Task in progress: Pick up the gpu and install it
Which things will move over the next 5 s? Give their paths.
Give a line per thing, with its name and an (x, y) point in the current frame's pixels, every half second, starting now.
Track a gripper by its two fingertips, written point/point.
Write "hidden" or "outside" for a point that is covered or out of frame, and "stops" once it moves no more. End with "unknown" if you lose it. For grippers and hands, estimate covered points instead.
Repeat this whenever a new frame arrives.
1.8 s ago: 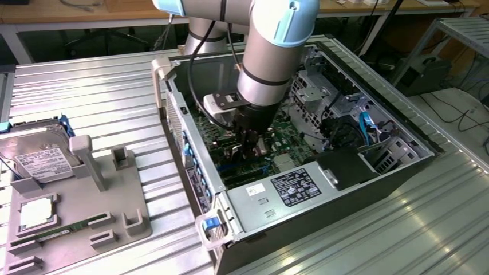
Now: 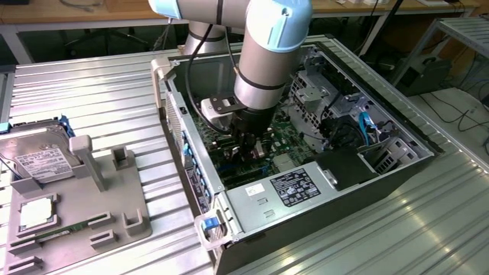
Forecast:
gripper: (237, 155)/(241, 162) (237, 155)/(241, 162) (238, 154)/(241, 161) (240, 143)/(245, 153) (242, 136)/(247, 146) (242, 137)/(247, 145) (244, 141)/(244, 141) (244, 141)/(244, 141) (244, 141)/(244, 141) (244, 141)/(244, 141) (240, 142)/(240, 142)

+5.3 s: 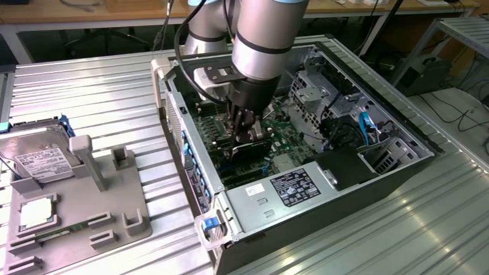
gripper: (237, 143)/(237, 143) (236, 141)/(236, 142) (235, 141)/(235, 141) (232, 142)/(232, 142) (231, 142)/(231, 142) (227, 142)/(227, 142) (223, 143)/(223, 143) (218, 143)/(219, 143) (216, 144)/(216, 144) (213, 144)/(213, 144) (210, 144)/(210, 144)

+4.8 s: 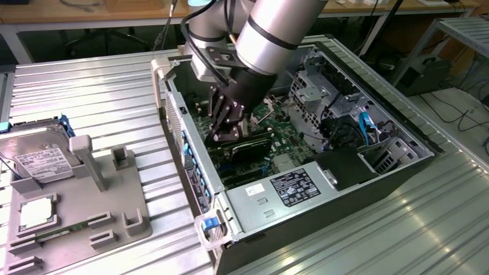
gripper: (211, 144)/(211, 144) (208, 144)/(208, 144) (204, 145)/(204, 145) (205, 145)/(206, 145) (207, 144)/(207, 144) (214, 143)/(214, 144) (221, 142)/(221, 142) stops

